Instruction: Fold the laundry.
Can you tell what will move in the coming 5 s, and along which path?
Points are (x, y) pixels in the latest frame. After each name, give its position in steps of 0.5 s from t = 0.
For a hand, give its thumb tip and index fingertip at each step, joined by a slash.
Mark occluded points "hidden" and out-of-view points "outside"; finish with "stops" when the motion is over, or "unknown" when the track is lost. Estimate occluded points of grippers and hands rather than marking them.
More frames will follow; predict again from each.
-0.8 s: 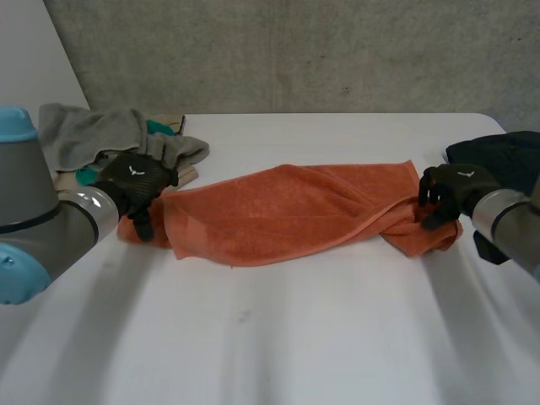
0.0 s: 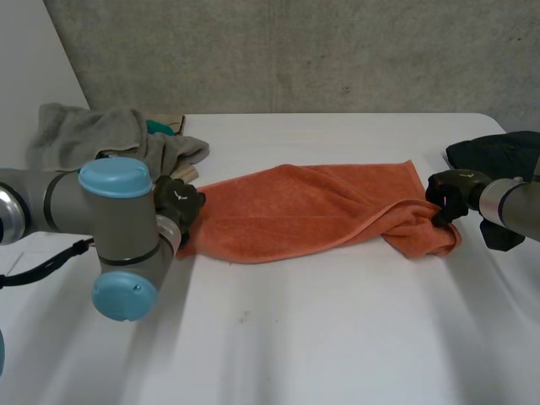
orange towel: (300, 211) (306, 202) (305, 189) (276, 152) (264, 173) (261, 203) (270, 214) (271, 224) (271, 233) (272, 243) (272, 248)
left black robot hand: (182, 240)/(202, 202) (165, 200)/(177, 170) (150, 167)/(155, 142) (142, 162)/(148, 136) (154, 214)/(167, 167) (183, 265)/(195, 196) (239, 262)/(223, 191) (209, 277)/(214, 207) (180, 293)/(205, 223) (169, 297)/(199, 234) (171, 279)/(196, 226)
right black robot hand: (436, 222)/(431, 201) (450, 183)/(440, 161) (453, 157)/(437, 130) (412, 177)/(389, 140) (382, 184)/(361, 150) (346, 175)/(330, 144) (291, 127)/(279, 94) (313, 139)/(301, 111) (335, 151)/(323, 128) (349, 175)/(336, 152) (350, 191)/(337, 167)

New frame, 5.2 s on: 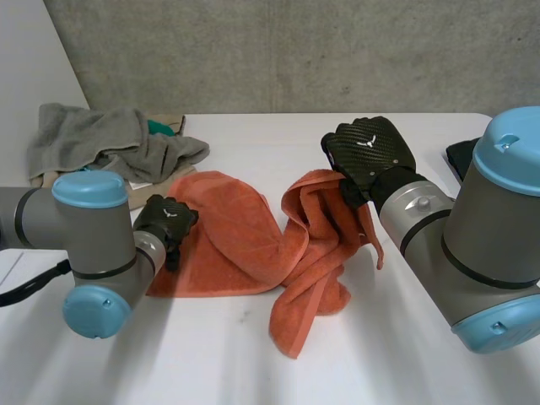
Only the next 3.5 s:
orange towel: (272, 248) (272, 248) (273, 247) (275, 241) (264, 200) (283, 49) (283, 127) (283, 189)
left black robot hand: (172, 267)/(196, 219) (181, 297)/(211, 231) (176, 288)/(200, 229) (157, 229)/(173, 196) (116, 176)/(125, 154) outside outside (120, 187)/(127, 165)
right black robot hand: (348, 194)/(335, 169) (348, 195)/(335, 170) (346, 201)/(333, 176) (358, 208)/(342, 184) (400, 239)/(371, 213) outside outside (412, 245)/(412, 208)

